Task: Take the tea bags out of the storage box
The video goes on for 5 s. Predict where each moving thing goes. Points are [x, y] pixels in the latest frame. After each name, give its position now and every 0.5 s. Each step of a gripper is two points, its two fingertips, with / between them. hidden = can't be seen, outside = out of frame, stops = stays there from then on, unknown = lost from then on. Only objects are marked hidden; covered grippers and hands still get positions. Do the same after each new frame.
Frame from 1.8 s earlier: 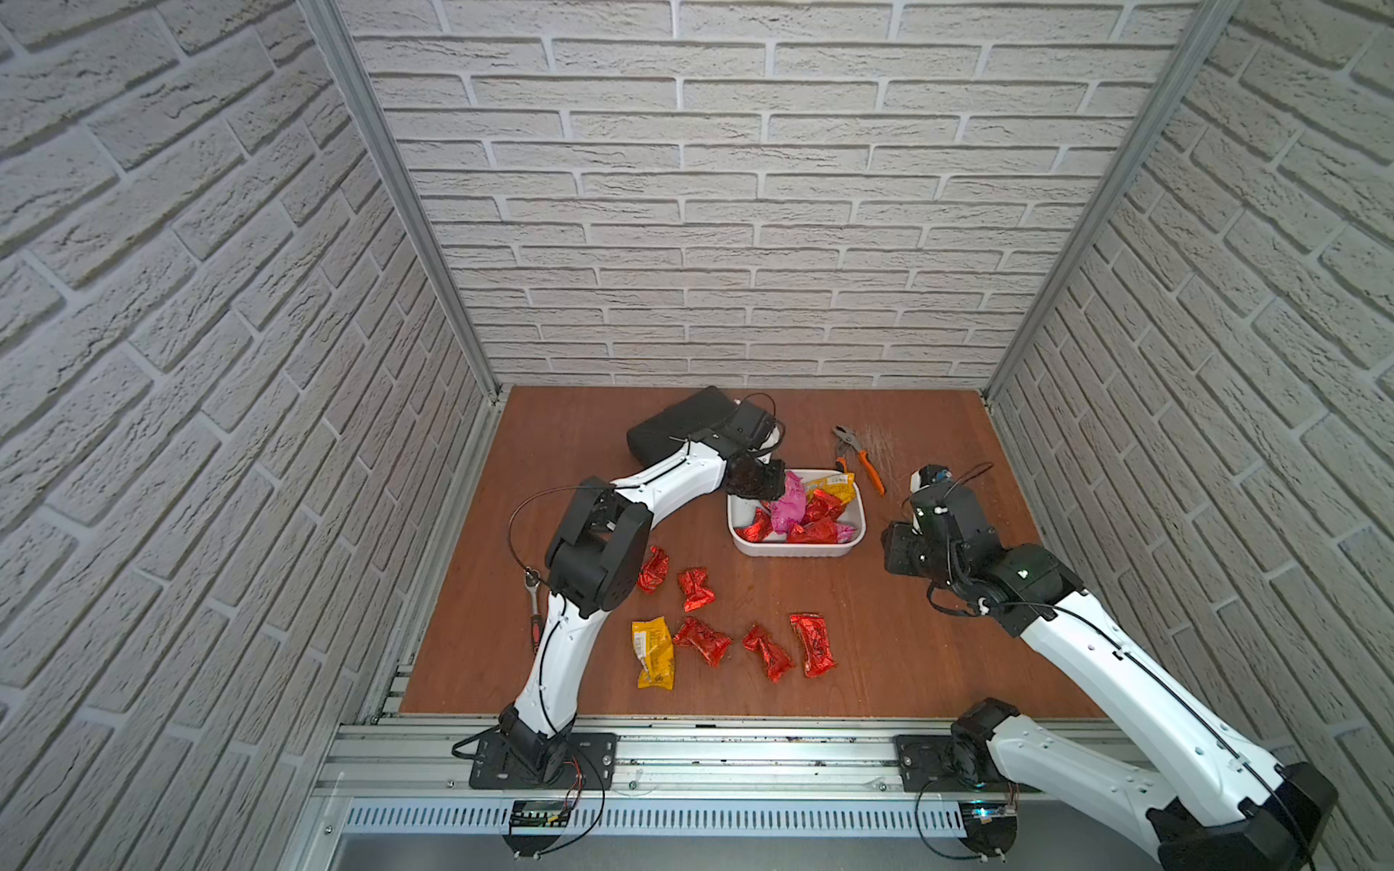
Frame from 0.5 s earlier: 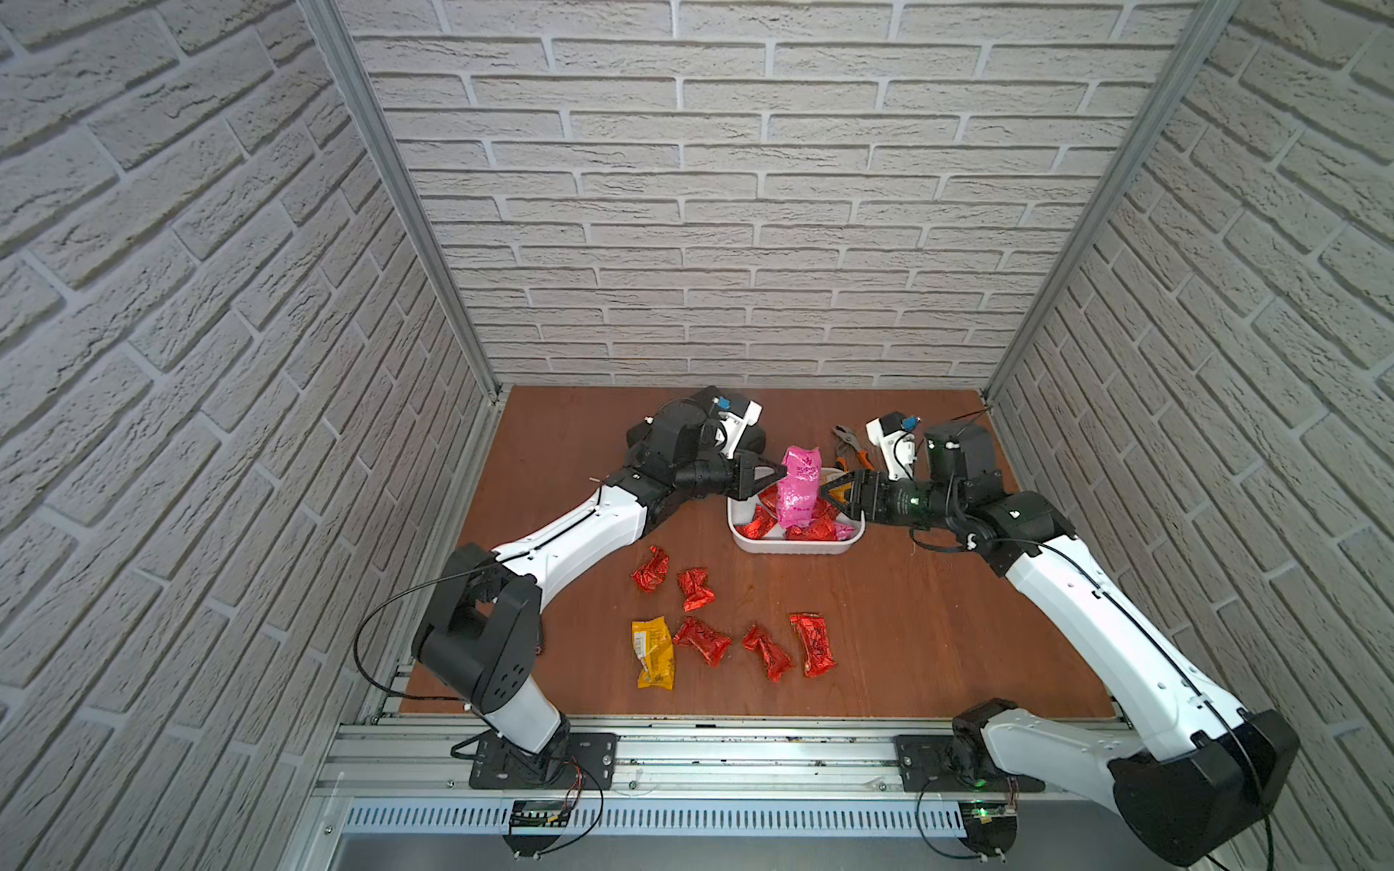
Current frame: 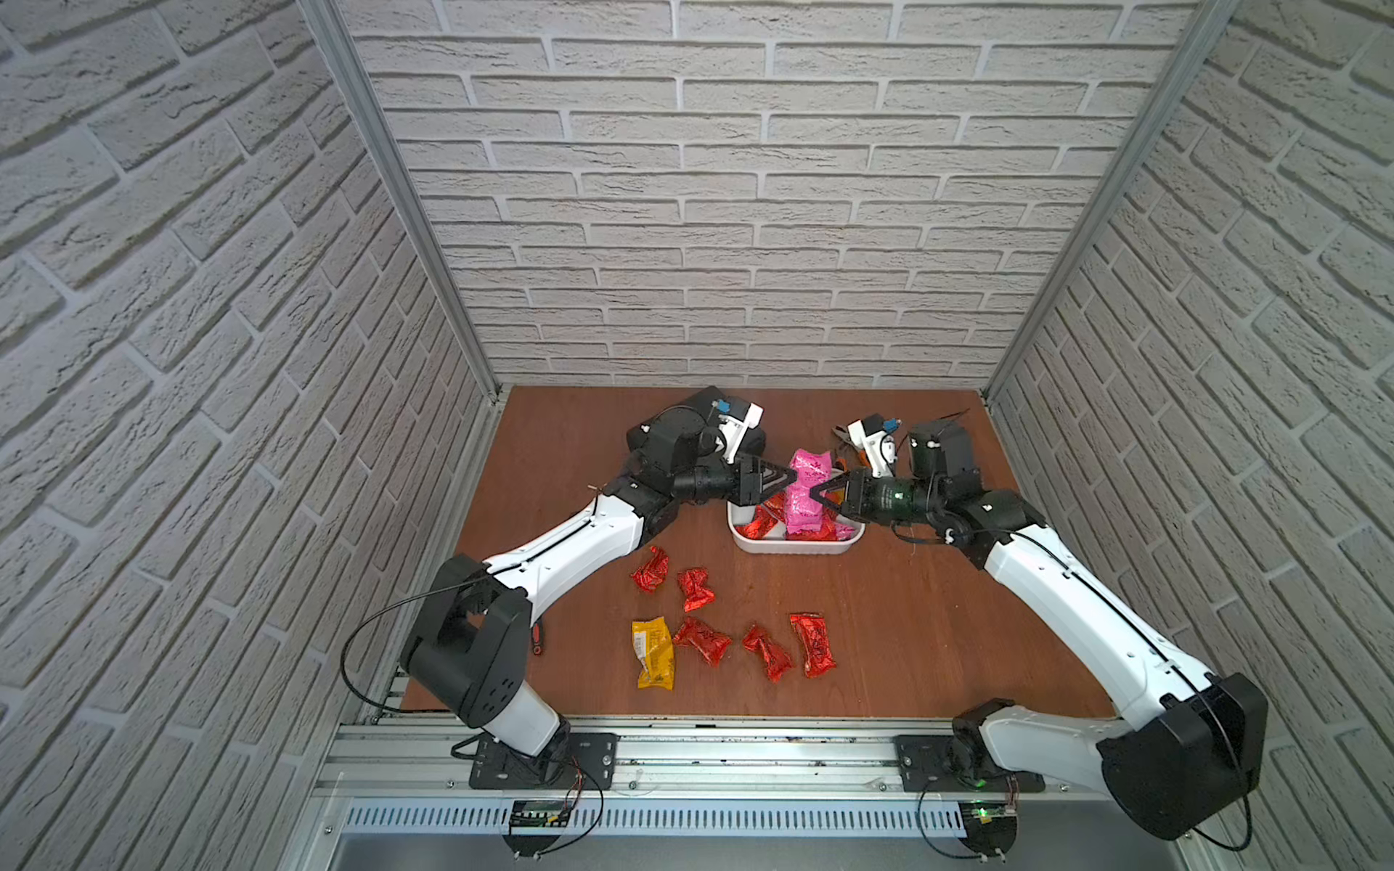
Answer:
pink tea bag: [806, 490] [783, 565] [736, 588] stops
red tea bag: [812, 529] [812, 529] [812, 529] [812, 529] [812, 529] [812, 529] [812, 529] [812, 530] [812, 531] [807, 515] [797, 489]
robot's left gripper: [781, 473]/[794, 477] [668, 479]/[718, 471] [610, 511]/[660, 494] [610, 515]/[661, 503] [676, 485]/[725, 480] [773, 490]/[817, 501] [794, 517]/[817, 539] [807, 511]/[824, 526] [819, 525]/[820, 525] [815, 513]/[815, 513] [794, 471]/[795, 471]
robot's right gripper: [812, 493]/[814, 494] [785, 583]/[787, 583] [732, 586]/[734, 586] [728, 593]/[747, 597] [781, 540]/[810, 539] [889, 532]/[925, 536] [898, 546]/[934, 552] [901, 553]/[936, 559] [914, 558]/[949, 566] [912, 558]/[946, 566] [837, 541]/[866, 549]

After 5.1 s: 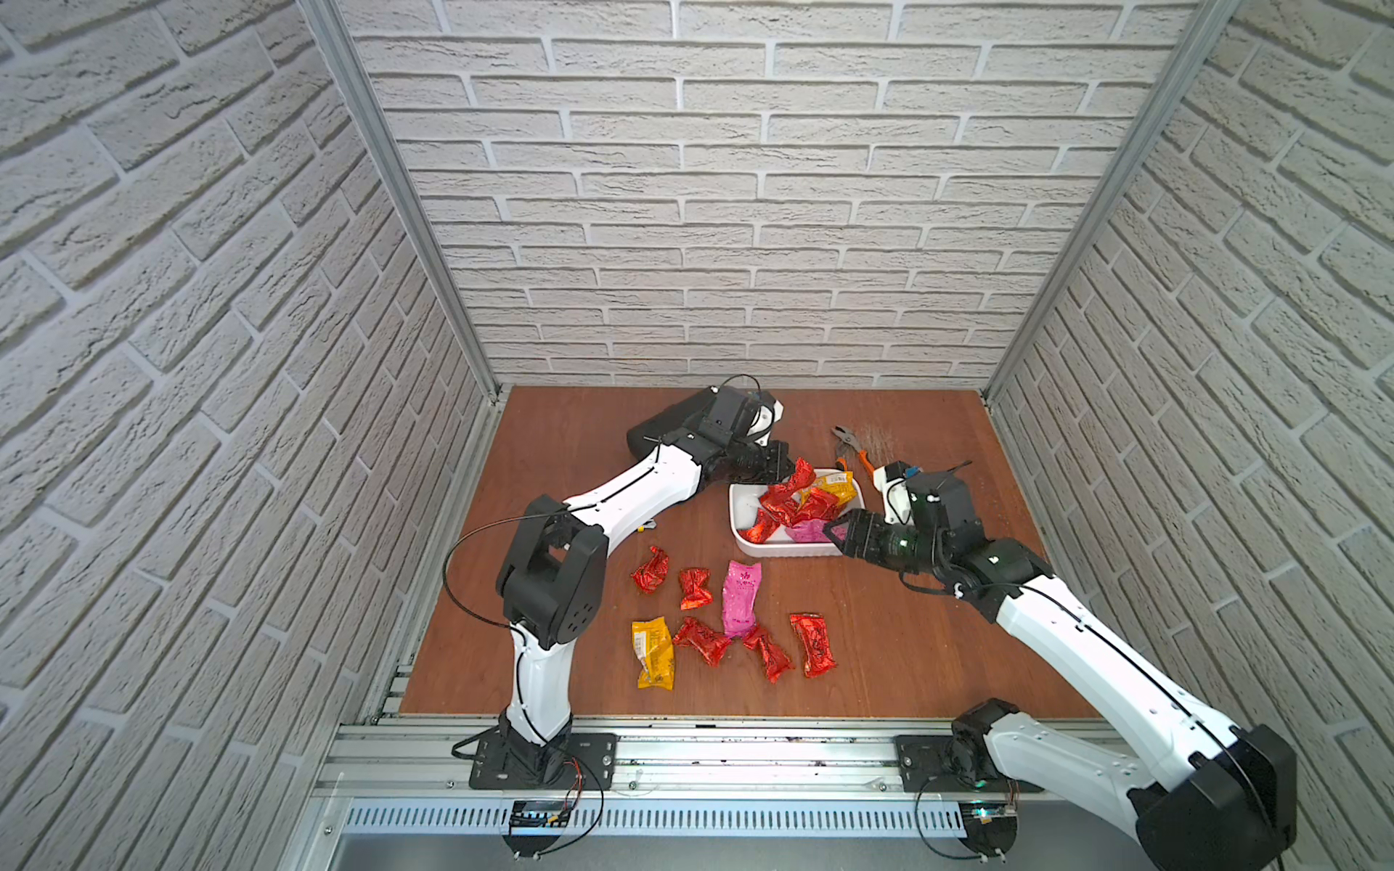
red tea bag: [795, 483] [805, 469] [806, 465] [805, 463] [820, 477] [861, 541] [875, 628] [867, 634] stops
robot's left gripper: [794, 470]/[795, 470] [801, 458]/[801, 458] [803, 453]/[804, 453] [805, 451]/[806, 450] [798, 454]/[806, 450] [735, 453]/[767, 445] [692, 492]/[725, 485] [687, 504]/[721, 496] [692, 505]/[725, 497] [696, 511]/[727, 502] [705, 520]/[731, 513]
robot's right gripper: [825, 528]/[853, 538] [817, 475]/[835, 492] [820, 452]/[833, 468] [814, 451]/[822, 463] [816, 454]/[816, 454] [877, 533]/[878, 534] [880, 620]/[882, 620] [879, 583]/[906, 594] [836, 517]/[861, 514] [809, 502]/[831, 505] [805, 497]/[826, 502]

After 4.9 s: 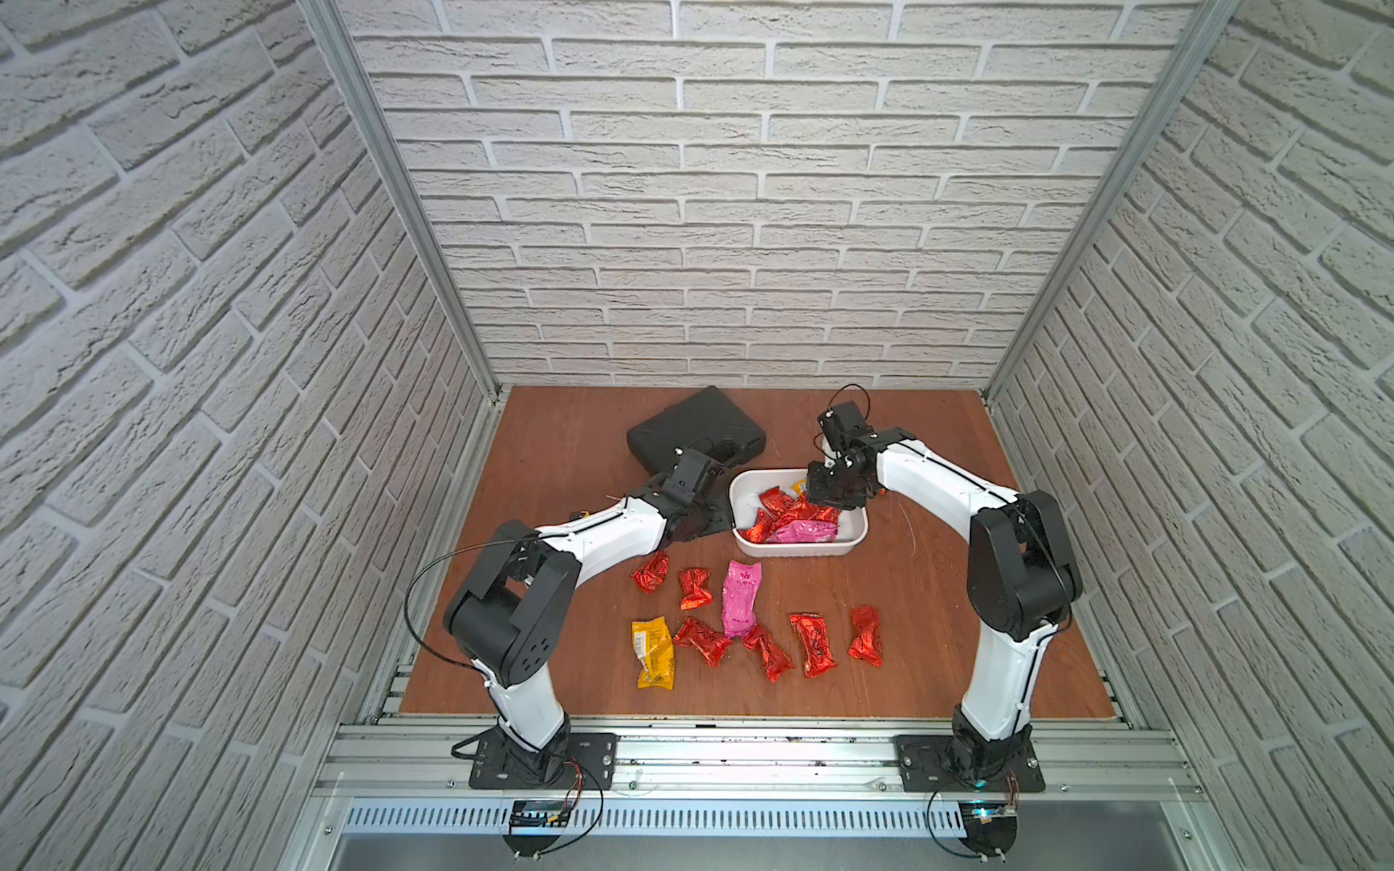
pink tea bag: [804, 531] [806, 529] [805, 528] [803, 527] [803, 522] [827, 539] [857, 598] [847, 611] stops
robot's left gripper: [702, 520]/[730, 512] [717, 511]/[735, 506] [711, 511]/[736, 505] [712, 496]/[737, 490] stops
robot's right gripper: [807, 498]/[825, 501] [797, 511]/[819, 506] [800, 524]/[815, 510] [802, 532]/[812, 523] [804, 518]/[805, 516] [841, 541]/[843, 541] [866, 611]/[868, 612] [851, 615]/[852, 617] [868, 576]/[889, 590] [825, 525]/[847, 531] [785, 497]/[808, 511]

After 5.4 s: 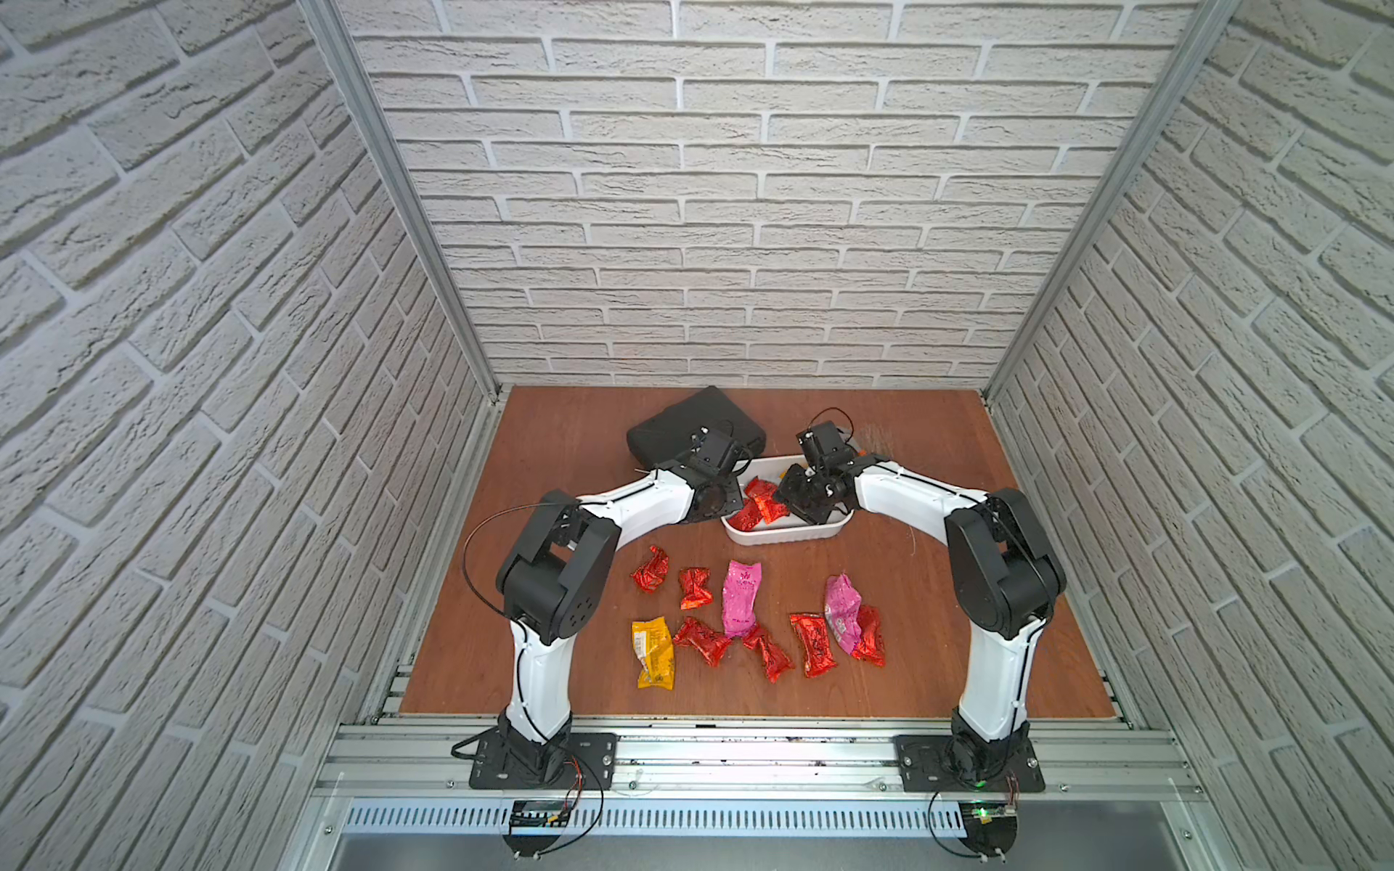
red tea bag: [782, 505] [790, 503] [805, 514] [798, 580] [784, 595] [775, 603] stops
robot's right gripper: [773, 496]/[790, 509] [784, 493]/[786, 494] [815, 519]/[816, 520] [801, 583]/[803, 582] [779, 599]/[791, 596] [799, 503]/[827, 503] [798, 489]/[828, 502] [801, 478]/[830, 495] [803, 477]/[830, 492] [805, 482]/[830, 497] [813, 475]/[817, 477]

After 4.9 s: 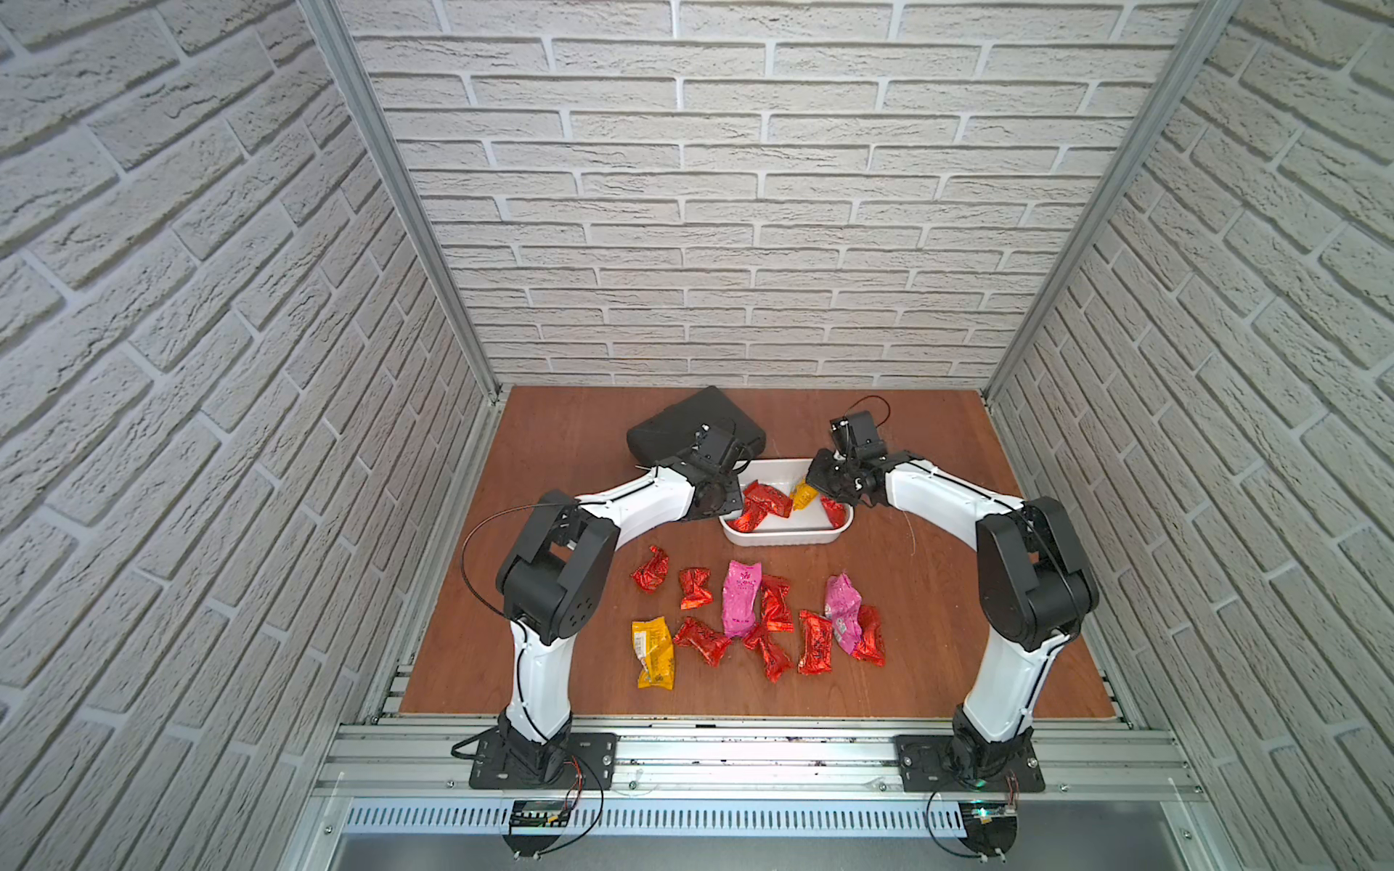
yellow tea bag: [808, 492] [823, 495] [863, 549] [883, 576] stops
red tea bag: [832, 510] [817, 507] [817, 507] [817, 507] [817, 507] [817, 508] [817, 509] [825, 495] [872, 517] [886, 537] [874, 534]
robot's right gripper: [813, 477]/[817, 479] [831, 467]/[835, 469] [911, 549]/[914, 552] [889, 565]/[907, 582] [847, 502]/[876, 506] [787, 484]/[813, 481] [802, 504]/[812, 503] [807, 497]/[808, 496] [869, 492]/[870, 492] [882, 519]/[883, 519] [875, 500]/[894, 509]

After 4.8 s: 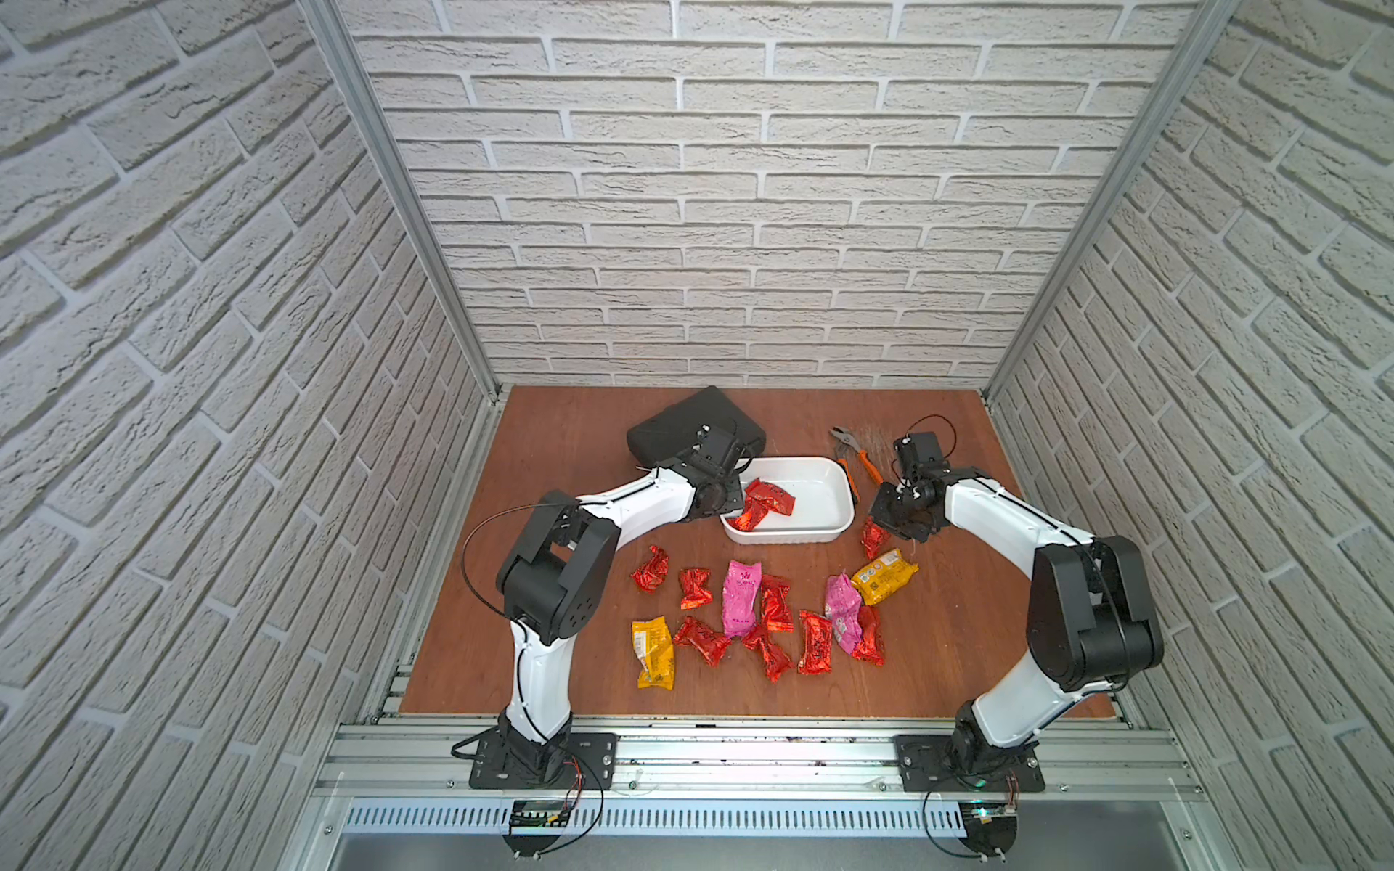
red tea bag: [771, 499] [771, 499] [771, 499] [772, 497] [780, 489] [802, 515] [816, 573] [808, 574] stops
robot's left gripper: [722, 500]/[725, 499] [715, 489]/[734, 485] [669, 499]/[689, 490] [662, 513]/[680, 503] [666, 503]/[683, 495] [702, 492]/[721, 493] [705, 498]/[726, 500] [706, 500]/[726, 502] [748, 488]/[772, 500] [741, 500]/[768, 512] [752, 511]/[763, 516]
robot's right gripper: [876, 520]/[886, 525] [832, 472]/[852, 472] [766, 500]/[789, 485] [765, 501]/[784, 487] [772, 492]/[773, 492] [806, 492]/[808, 491] [812, 580]/[814, 579] [794, 577]/[808, 570] [859, 529]/[887, 527] [894, 539]/[922, 542] [895, 540]/[922, 543]

